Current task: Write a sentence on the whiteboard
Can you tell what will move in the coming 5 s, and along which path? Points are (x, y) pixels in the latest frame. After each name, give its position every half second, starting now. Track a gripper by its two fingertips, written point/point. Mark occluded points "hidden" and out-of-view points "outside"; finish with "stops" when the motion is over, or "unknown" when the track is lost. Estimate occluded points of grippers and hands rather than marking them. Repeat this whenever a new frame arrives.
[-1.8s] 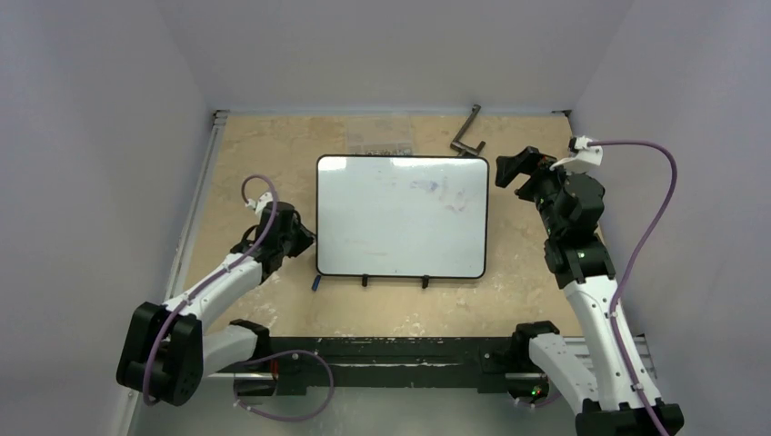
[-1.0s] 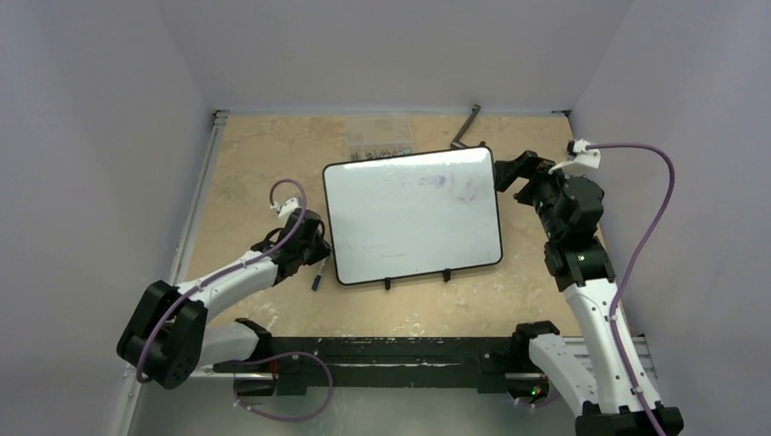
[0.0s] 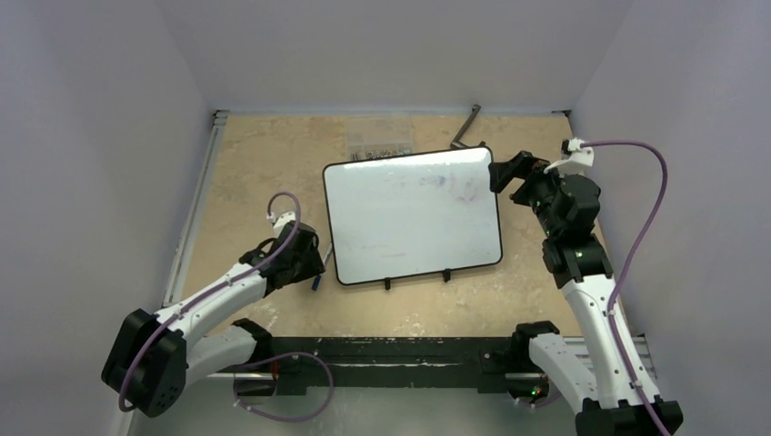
white marker pen: (323, 265) (319, 264) (315, 262) (311, 258) (310, 245) (322, 228) (345, 217) (351, 218) (352, 221) (357, 222) (364, 212)
blue marker cap: (316, 283) (316, 283) (315, 281) (313, 278) (311, 269) (317, 255) (330, 243) (333, 242) (334, 245) hidden (340, 229)
robot's left gripper: (305, 271)/(321, 266) (312, 274)/(318, 272) (313, 271)/(323, 267) (314, 270)/(316, 270) (301, 251)/(303, 251) (331, 233)/(332, 233) (340, 224)/(341, 225) (346, 223)/(348, 224) (346, 227)/(347, 228) (348, 233)/(349, 234) (332, 219)/(351, 242)
robot's right gripper: (491, 163)/(526, 171) (489, 165)/(522, 173) (488, 166)/(521, 174) (484, 167)/(517, 175) (465, 173)/(493, 176) (429, 202)/(441, 184) (408, 206)/(414, 191) (367, 202)/(376, 200) (345, 222)/(353, 222) (346, 225)/(347, 225) (353, 210)/(355, 210)

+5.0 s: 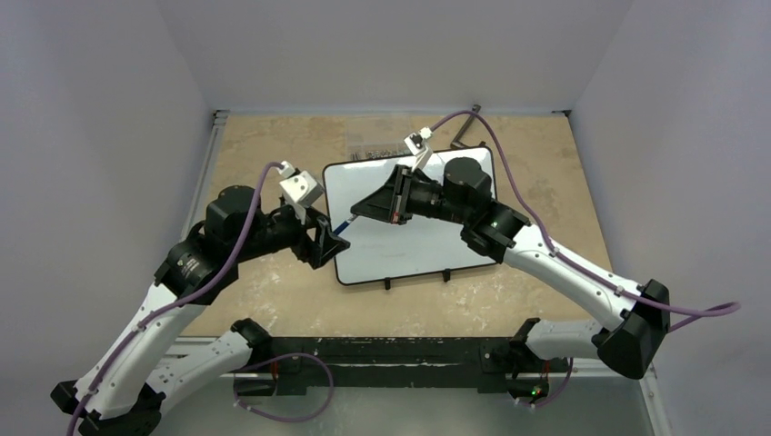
white marker pen: (364, 211) (364, 211) (366, 217) (371, 224) (373, 224) (373, 222) (370, 221) (368, 223) (368, 224) (380, 217) (400, 204)
robot's left gripper: (332, 220)/(350, 241) (337, 221)/(349, 234) (353, 230)/(355, 234) (354, 235)/(356, 241) stops
robot's right gripper: (353, 208)/(355, 208) (352, 206)/(354, 206) (354, 211)/(355, 211) (354, 224)/(364, 222) (356, 227)/(362, 225) (354, 224)/(358, 222) (354, 222)/(356, 222) (352, 225)/(354, 225) (353, 224)/(355, 224) (355, 225)/(356, 224) (390, 201)/(392, 200)

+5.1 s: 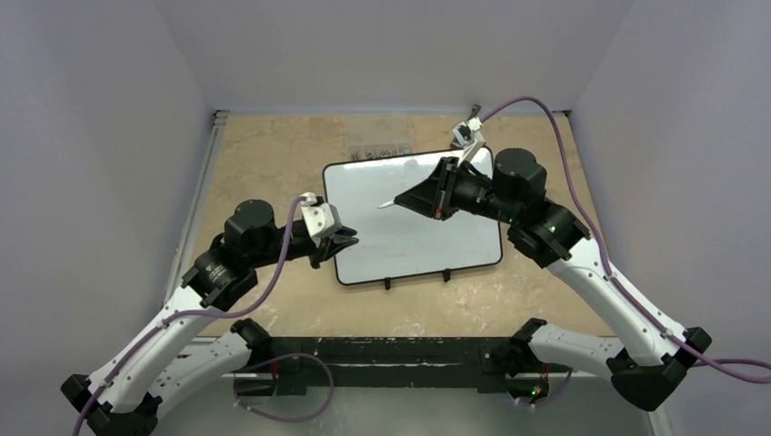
white marker pen: (406, 200) (412, 199) (418, 209) (418, 211) (418, 210) (422, 205) (426, 208) (436, 212) stops
blue marker cap: (346, 235) hidden hidden hidden hidden (314, 258) stops
robot's left gripper: (357, 233)/(358, 238) (310, 222)/(314, 223) (290, 245)/(294, 245) (287, 248)/(291, 246) (278, 251)/(293, 244) (267, 241)/(295, 229) (309, 162)/(345, 169) (358, 142)/(377, 152) (362, 161)/(375, 166) (364, 181)/(374, 184) (370, 189)/(377, 191)
robot's right gripper: (397, 197)/(399, 197) (402, 197)/(404, 197) (407, 208)/(409, 207) (406, 209)/(409, 208) (406, 207)/(409, 207) (409, 203)/(412, 203) (413, 207)/(416, 206) (425, 209)/(427, 208) (429, 215)/(432, 214) (427, 215)/(429, 215) (423, 215)/(426, 215)

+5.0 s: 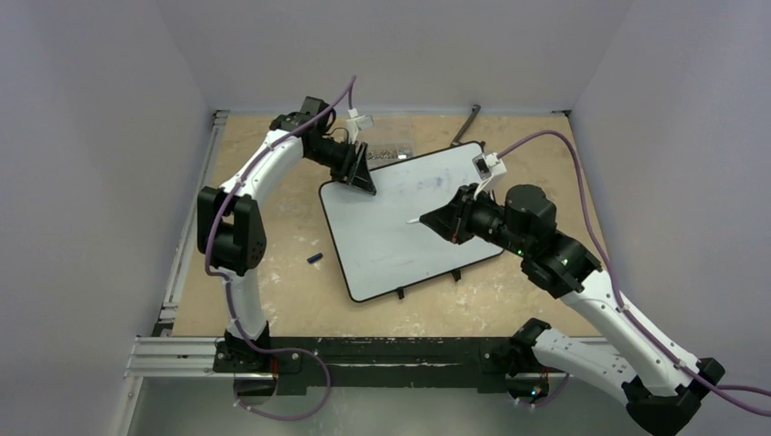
white marker pen: (434, 217) (429, 217) (427, 217) (422, 220) (414, 227) (403, 229) (399, 226) (382, 230) (373, 231) stops
robot's right gripper: (423, 216)/(425, 215) (417, 216)/(420, 215) (416, 215)/(418, 214) (414, 217)/(416, 216) (403, 226)/(405, 225) (393, 230)/(394, 228) (388, 226)/(390, 224) (367, 231)/(369, 228) (363, 225)/(365, 223) (363, 221)/(365, 219) (358, 226)/(360, 223)

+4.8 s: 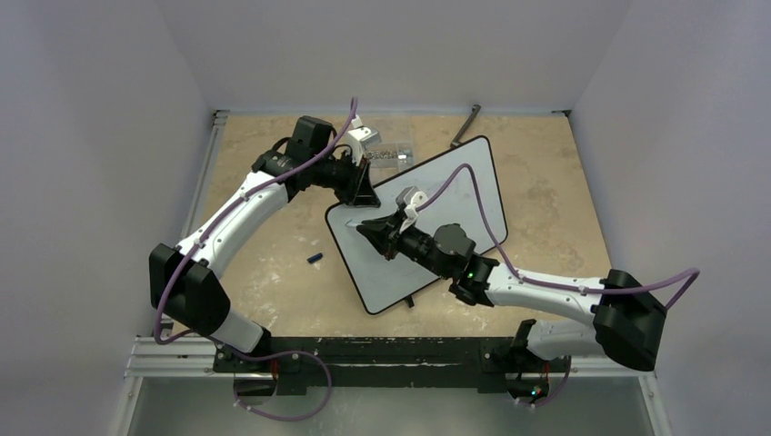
white marker pen: (371, 230) (376, 230) (379, 231) (377, 235) (370, 246) (376, 238) (383, 231) (387, 226) stops
robot's right gripper: (359, 224)/(361, 222) (360, 227)/(363, 224) (370, 222)/(373, 220) (366, 230)/(369, 228) (357, 241)/(359, 238) (368, 227)/(370, 225) (378, 218)/(380, 216) (375, 220)/(378, 218) (381, 214)/(384, 212) stops

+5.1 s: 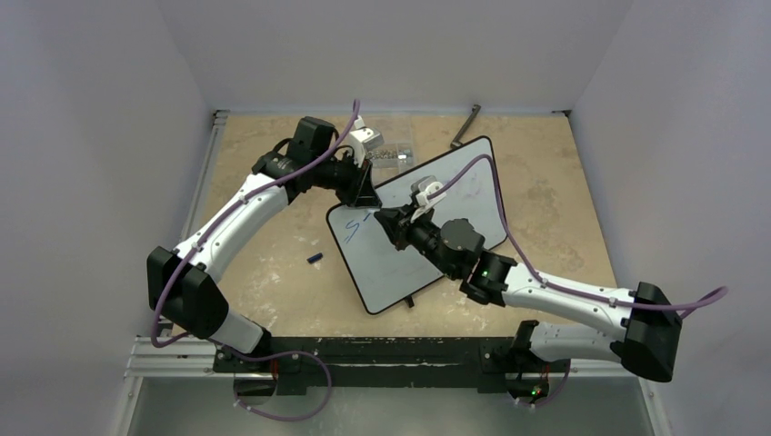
white marker pen: (385, 219) (381, 218) (388, 223) (394, 229) (399, 230) (408, 223) (421, 216) (425, 211) (414, 212) (404, 213) (404, 213)
robot's right gripper: (377, 211)/(380, 209) (373, 208)/(376, 206) (380, 214)/(383, 212) (384, 221)/(387, 220) (389, 222)/(392, 220) (392, 216)/(395, 215) (410, 207)/(414, 205) (418, 199)/(422, 198) (400, 209)/(403, 208) (394, 204)/(397, 202) (395, 203)/(398, 201)

